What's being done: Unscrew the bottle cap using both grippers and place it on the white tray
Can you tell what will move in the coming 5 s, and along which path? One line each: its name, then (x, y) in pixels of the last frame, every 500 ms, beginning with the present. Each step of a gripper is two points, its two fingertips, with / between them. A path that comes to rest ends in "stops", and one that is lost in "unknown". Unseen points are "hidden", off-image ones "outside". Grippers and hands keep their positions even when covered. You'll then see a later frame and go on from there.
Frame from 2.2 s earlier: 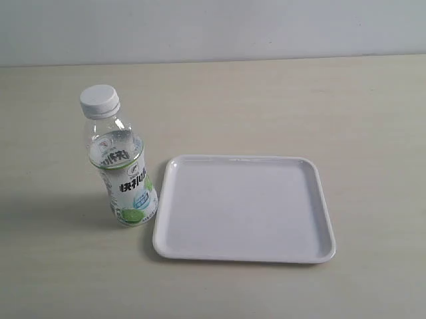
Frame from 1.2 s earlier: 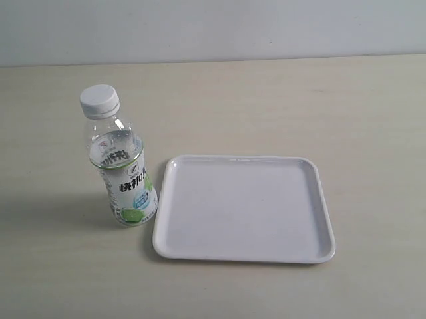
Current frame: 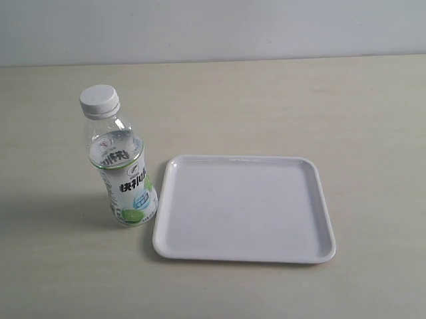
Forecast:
robot's left gripper: outside outside outside outside outside outside outside outside outside outside (8, 156)/(9, 156)

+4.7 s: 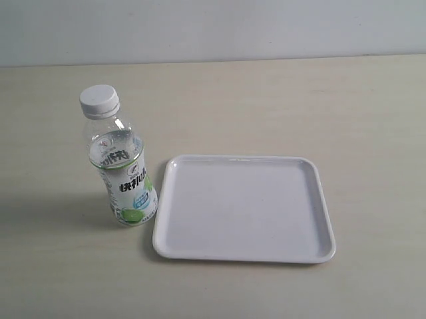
robot's left gripper: outside (16, 164)/(17, 164) (40, 207)/(41, 207) (59, 202)/(86, 230) (81, 201)/(113, 229) (87, 190)/(115, 227) (95, 184)/(129, 219) (109, 178)/(142, 210) (122, 174)/(153, 203) (128, 160)/(160, 188) (130, 167)/(161, 195)

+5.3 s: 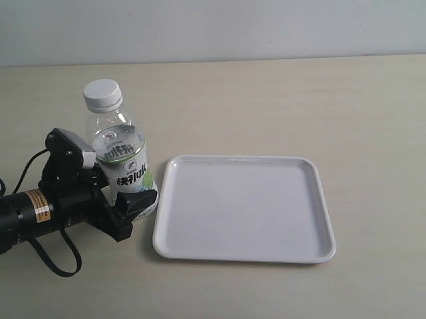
clear plastic bottle with green and white label: (121, 158) (123, 159) (125, 159) (126, 159) (130, 163) (131, 165) (133, 168) (134, 170) stops
white bottle cap: (102, 95) (104, 96) (106, 96) (109, 97) (111, 100) (113, 102) (117, 106) (120, 110) stops
white rectangular tray: (244, 209) (245, 209) (246, 209) (247, 209) (252, 209) (254, 209) stops
robot's left gripper: (133, 169)/(158, 193) (136, 169)/(160, 194) (137, 169)/(161, 195) (139, 171)/(162, 197) (143, 176)/(166, 203) (145, 177)/(166, 204) (147, 178)/(167, 208) stops
robot's right gripper: outside outside outside outside outside outside (302, 22)/(319, 16) (117, 91)/(154, 67) (105, 109)/(143, 85) (100, 110)/(139, 87) (98, 127)/(137, 102)

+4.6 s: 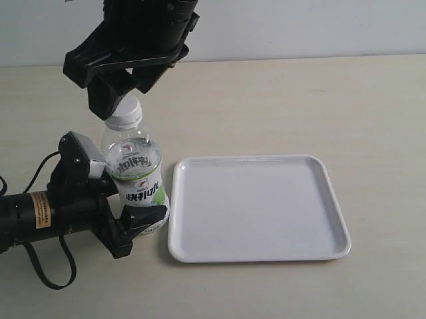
robot's right gripper: (98, 112)/(138, 88) (98, 127)/(137, 102) (109, 122)/(137, 102) (120, 129)/(120, 98) (102, 114)/(129, 85) (103, 108)/(146, 84) (100, 112)/(143, 89) (96, 114)/(139, 91) (91, 104)/(138, 81) (108, 125)/(150, 98) (112, 130)/(142, 95)

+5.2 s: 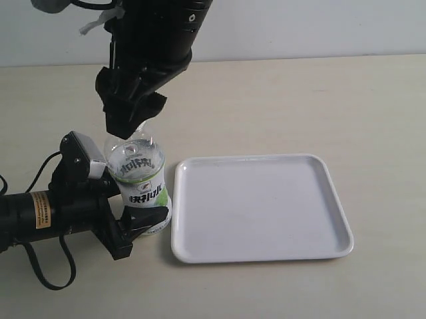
white bottle cap: (126, 113) (126, 113) (126, 113) (124, 116) (128, 114) (135, 110) stops
robot's right gripper: (117, 132)/(139, 93) (126, 131)/(143, 90) (117, 136)/(135, 97) (120, 129)/(130, 101) (138, 131)/(125, 99) (147, 129)/(130, 94) (107, 79)/(146, 47) (104, 101)/(157, 85) (104, 122)/(154, 102) (113, 116)/(148, 102) (122, 126)/(134, 97)

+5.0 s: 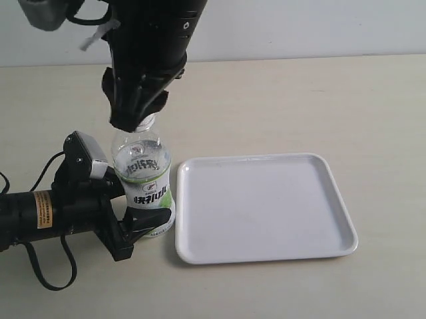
white bottle cap: (136, 113) (135, 114) (137, 113) (136, 114) (133, 111) (128, 110) (123, 109) (123, 109) (123, 109) (127, 111) (134, 113)
robot's right gripper: (122, 126)/(134, 97) (138, 131)/(124, 98) (142, 130)/(124, 97) (136, 131)/(123, 82) (90, 92)/(146, 70) (101, 117)/(157, 98) (106, 116)/(152, 100) (90, 112)/(145, 94) (100, 112)/(136, 100) (115, 128)/(132, 101) (140, 132)/(130, 98)

